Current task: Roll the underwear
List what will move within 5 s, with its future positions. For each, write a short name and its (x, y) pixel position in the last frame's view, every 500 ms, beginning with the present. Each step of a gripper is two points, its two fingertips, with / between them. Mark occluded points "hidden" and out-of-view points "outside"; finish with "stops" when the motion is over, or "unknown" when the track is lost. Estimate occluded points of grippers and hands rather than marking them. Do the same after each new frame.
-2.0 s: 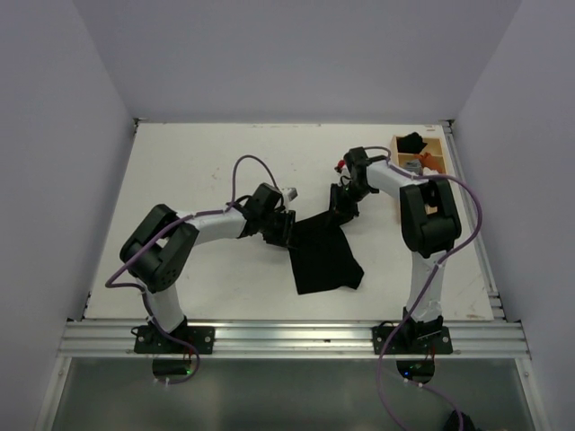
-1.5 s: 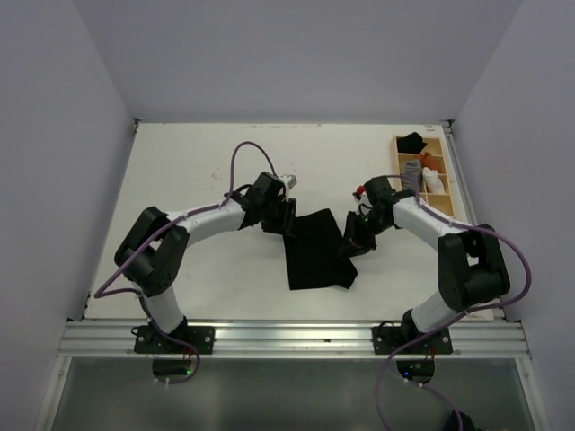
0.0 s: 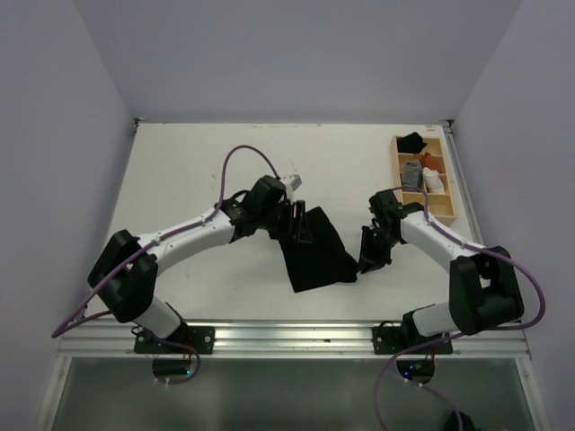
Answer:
black underwear: (315, 252) (315, 252) (315, 252) (316, 254) (317, 254) (317, 255) (316, 255) (301, 256) (277, 269) (267, 275) (273, 273)
robot's left gripper: (296, 238)/(310, 239) (234, 206)/(248, 200) (243, 223)/(255, 215) (245, 225)/(256, 217) (266, 237)/(279, 227) (270, 242)/(281, 233) (277, 238)/(278, 238) (262, 234)/(262, 234) (235, 255)/(235, 255) (228, 249)/(228, 249) (240, 239)/(240, 239)
robot's right gripper: (357, 270)/(361, 271) (307, 259)/(317, 257) (289, 281)/(300, 275) (296, 290)/(299, 288) (302, 292)/(302, 292) (301, 292)/(301, 292) (301, 292)/(301, 292) (291, 291)/(291, 291) (271, 296)/(271, 296) (272, 301)/(272, 301) (282, 287)/(282, 287)

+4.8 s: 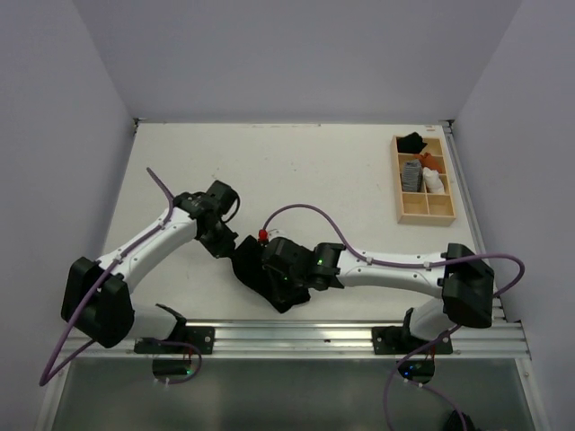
black underwear: (268, 275) (279, 271) (290, 268) (293, 268) (296, 267) stops
robot's left gripper: (230, 254)/(230, 254) (254, 237)/(254, 237) (277, 232)/(277, 232) (284, 233)/(284, 233) (292, 230)/(292, 230) (298, 228)/(298, 228) (298, 228)/(298, 228) (305, 226)/(305, 226) (311, 233)/(311, 233) (310, 237)/(313, 236) (307, 228)/(324, 224)
robot's right gripper: (275, 295)/(275, 295) (290, 282)/(290, 282) (298, 272)/(306, 270) (311, 256)/(320, 256) (303, 256)/(309, 256) (308, 249)/(315, 251) (312, 228)/(320, 231) (313, 231)/(314, 232) (313, 232)/(314, 233) (317, 233)/(323, 235) (332, 225)/(340, 228)

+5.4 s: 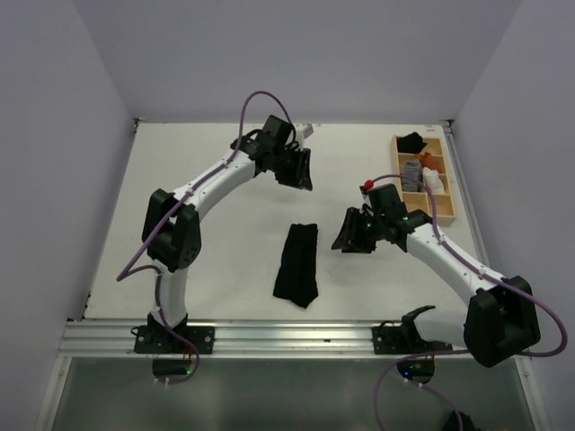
robot's left gripper: (304, 188)/(312, 189) (296, 210)/(303, 216) (280, 209)/(290, 214) (278, 202)/(289, 206) (283, 207)/(291, 211) (300, 209)/(306, 211) (308, 224)/(310, 225) (308, 226)/(310, 226) (301, 211)/(306, 213) (282, 200)/(289, 202) (289, 213)/(295, 215)
robot's right gripper: (333, 246)/(342, 249) (315, 233)/(326, 237) (304, 228)/(317, 231) (300, 235)/(315, 238) (307, 236)/(308, 236) (307, 236)/(308, 236) (309, 235)/(310, 235) (312, 234)/(314, 233) (313, 235)/(318, 234) (310, 230)/(320, 229) (307, 261)/(319, 260)

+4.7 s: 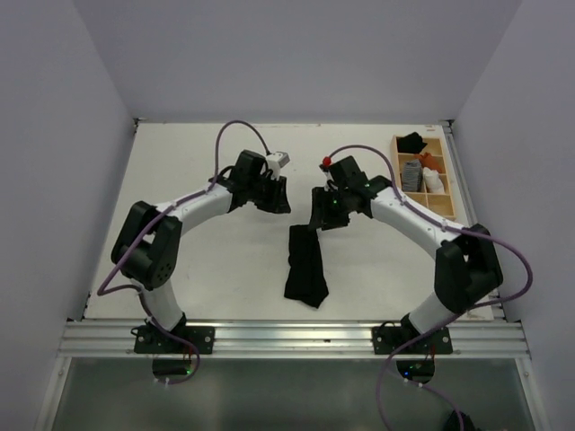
robot's left gripper: (283, 208)/(290, 210) (292, 217)/(297, 219) (292, 219)/(298, 220) (292, 219)/(297, 221) (295, 202)/(300, 204) (306, 203)/(311, 205) (307, 207)/(311, 209) (302, 206)/(307, 208) (284, 204)/(289, 206) (295, 231)/(299, 232) (308, 200)/(311, 201)
robot's right gripper: (310, 229)/(321, 228) (305, 274)/(317, 274) (302, 280)/(314, 280) (304, 282)/(314, 282) (312, 283)/(312, 283) (318, 282)/(321, 282) (319, 284)/(335, 281) (322, 287)/(336, 285) (321, 291)/(323, 291) (319, 295)/(326, 296) (318, 279)/(320, 280)

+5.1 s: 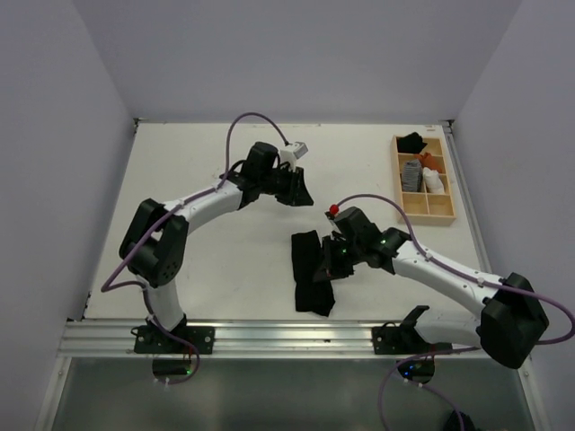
robot's left gripper: (309, 201)/(313, 203) (317, 225)/(319, 225) (316, 226)/(318, 227) (313, 220)/(313, 220) (317, 232)/(317, 232) (318, 230)/(318, 230) (304, 207)/(311, 208) (289, 205)/(296, 206) (281, 206)/(288, 208) (277, 210)/(284, 212) (309, 258)/(314, 262)
robot's right gripper: (314, 279)/(315, 279) (314, 299)/(314, 299) (312, 298)/(312, 298) (313, 299)/(313, 299) (313, 299)/(313, 299) (303, 270)/(303, 270) (310, 267)/(310, 267) (312, 265)/(312, 265) (315, 240)/(315, 240) (320, 220)/(327, 223) (326, 227)/(338, 230)

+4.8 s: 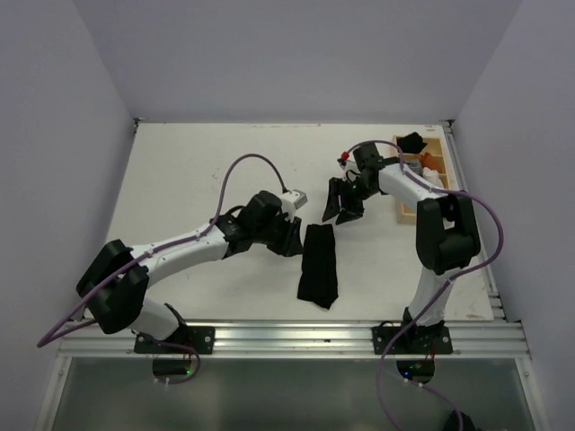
black underwear: (318, 268) (319, 268) (324, 268) (325, 268) (325, 268) (324, 269) (302, 261) (275, 250) (271, 248) stops
robot's left gripper: (296, 246)/(302, 249) (324, 275)/(330, 278) (333, 274)/(338, 278) (272, 199)/(279, 200) (255, 215)/(262, 215) (227, 203)/(233, 202) (223, 201)/(230, 200) (206, 194)/(213, 192) (225, 235)/(228, 234) (250, 234)/(257, 234) (246, 271)/(259, 267)
robot's right gripper: (324, 220)/(336, 222) (330, 231)/(338, 232) (348, 237)/(351, 238) (359, 239)/(368, 242) (350, 277)/(350, 277) (340, 289)/(340, 289) (302, 284)/(302, 284) (264, 246)/(264, 246) (311, 253)/(311, 253) (298, 269)/(298, 269) (302, 282)/(302, 282)

